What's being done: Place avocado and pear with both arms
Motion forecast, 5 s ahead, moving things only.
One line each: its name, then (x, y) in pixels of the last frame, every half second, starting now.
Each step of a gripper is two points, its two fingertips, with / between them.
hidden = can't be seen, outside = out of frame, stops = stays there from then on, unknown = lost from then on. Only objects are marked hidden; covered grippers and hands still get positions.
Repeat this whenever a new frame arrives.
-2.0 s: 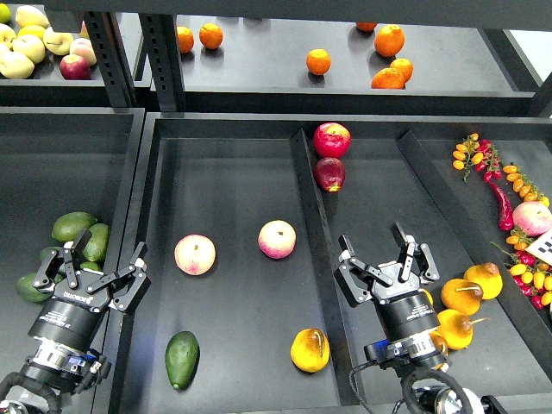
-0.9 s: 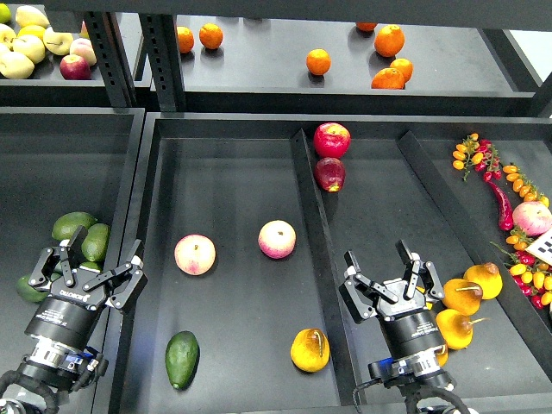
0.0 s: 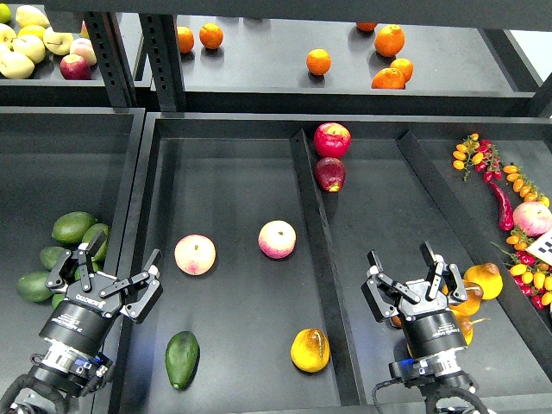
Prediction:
robot's left gripper: (117, 235)/(167, 255) (145, 222)/(188, 259) (182, 247)/(176, 302) (210, 279)/(174, 316) (244, 357)/(199, 382) (242, 394)/outside (216, 384)/(167, 392) (193, 362)/(145, 367) (202, 355)/(155, 358) (194, 359)/(148, 361) (192, 365)/(154, 366)
robot's right gripper: (418, 249)/(372, 255) (422, 245)/(376, 251) (428, 230)/(381, 236) (420, 208)/(374, 214) (417, 197)/(371, 203) (414, 197)/(368, 203) (412, 196)/(366, 201) (410, 195)/(364, 200) (410, 195)/(364, 200) (410, 195)/(364, 199) (415, 194)/(369, 198)

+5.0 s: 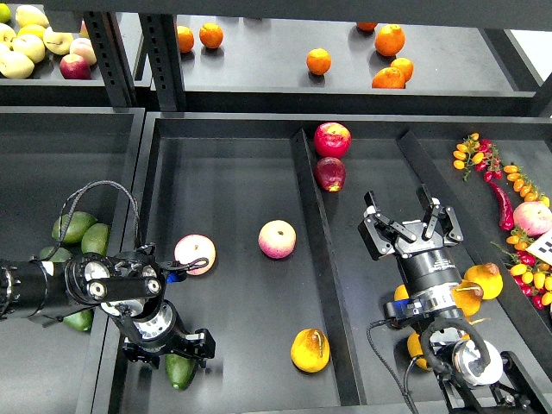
dark green avocado: (182, 359) (186, 360) (189, 339) (156, 284) (57, 270) (24, 310) (1, 333) hidden hidden hidden hidden
robot's left gripper: (192, 365)/(154, 366) (190, 359)/(170, 361) (196, 348)/(182, 350) (148, 247)/(134, 252) (32, 274)/(15, 283) (32, 306)/(5, 319) (40, 299)/outside (89, 208)/(53, 242) (73, 113)/(75, 168) (41, 168)/(73, 215) (66, 200)/(113, 229)
robot's right gripper: (415, 194)/(369, 198) (416, 194)/(370, 198) (416, 196)/(370, 200) (415, 193)/(369, 197) (431, 158)/(383, 161) (436, 136)/(387, 139) (435, 136)/(387, 138) (433, 156)/(385, 158) (443, 180)/(396, 186) (443, 200)/(397, 223) (414, 268)/(389, 312)

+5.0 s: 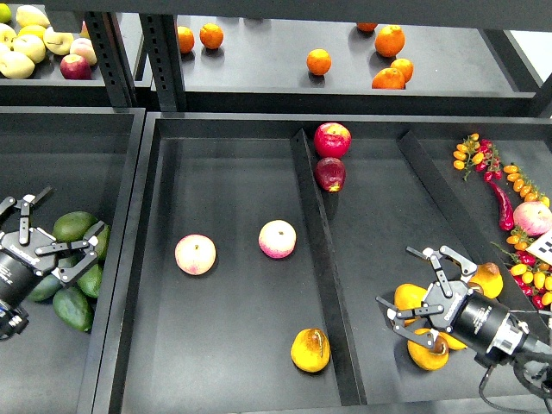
yellow pear: (310, 350) (310, 350) (310, 350) (310, 350) (310, 350) (308, 349) (310, 344) (313, 308) (376, 267) (389, 296) (391, 328)
robot's left gripper: (66, 200)/(113, 229) (78, 228)/(126, 249) (87, 232)/(135, 256) (93, 235)/(139, 260) (95, 240)/(141, 265) (97, 243)/(143, 268) (96, 248)/(142, 273) (96, 250)/(142, 275) (100, 252)/(145, 278) (101, 254)/(146, 280) (103, 256)/(148, 282)
robot's right gripper: (414, 268)/(389, 311) (400, 301)/(389, 348) (348, 317)/(342, 365) (324, 324)/(318, 371) (316, 327)/(309, 365) (310, 329)/(304, 351) (308, 323)/(303, 337) (310, 292)/(305, 303) (386, 252)/(379, 262) (393, 306)/(387, 318) (397, 319)/(387, 338)

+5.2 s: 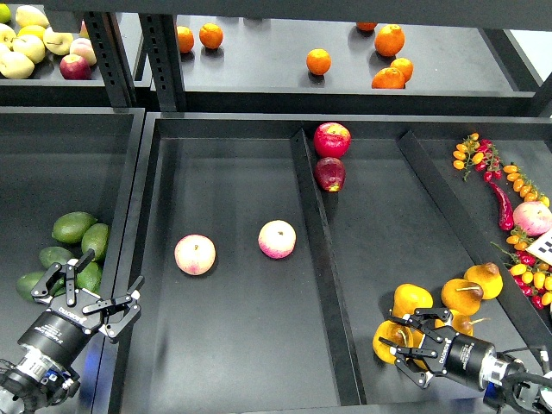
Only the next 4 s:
yellow pear: (392, 342) (394, 365) (392, 346) (385, 343) (377, 338) (370, 333) stops
robot's left gripper: (104, 256)/(148, 282) (104, 256)/(148, 283) (103, 259)/(148, 285) (104, 261)/(149, 287) (104, 262)/(148, 288) (100, 256)/(145, 282) (97, 254)/(143, 279) (86, 196)/(137, 223) (94, 168)/(147, 197)
robot's right gripper: (399, 316)/(386, 342) (405, 301)/(387, 335) (423, 290)/(404, 332) (429, 304)/(415, 348) (423, 246)/(400, 286) (385, 185)/(349, 215) (355, 200)/(316, 219) (356, 191)/(316, 210) (386, 191)/(344, 208)

